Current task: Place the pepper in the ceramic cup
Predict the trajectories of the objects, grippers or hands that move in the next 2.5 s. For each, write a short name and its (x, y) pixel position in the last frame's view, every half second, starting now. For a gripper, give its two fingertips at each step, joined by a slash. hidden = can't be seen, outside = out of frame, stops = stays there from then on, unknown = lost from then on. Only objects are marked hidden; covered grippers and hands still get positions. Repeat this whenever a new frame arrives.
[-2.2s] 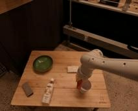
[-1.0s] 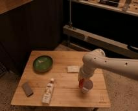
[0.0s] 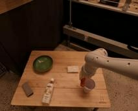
red pepper: (83, 82) (84, 81) (88, 80) (90, 81) (89, 80) (89, 81)
robot's right gripper: (82, 77)/(83, 77) (83, 76)/(85, 76) (87, 75)/(89, 75) (89, 76)/(91, 76) (84, 75)/(95, 76) (82, 75)/(97, 76)

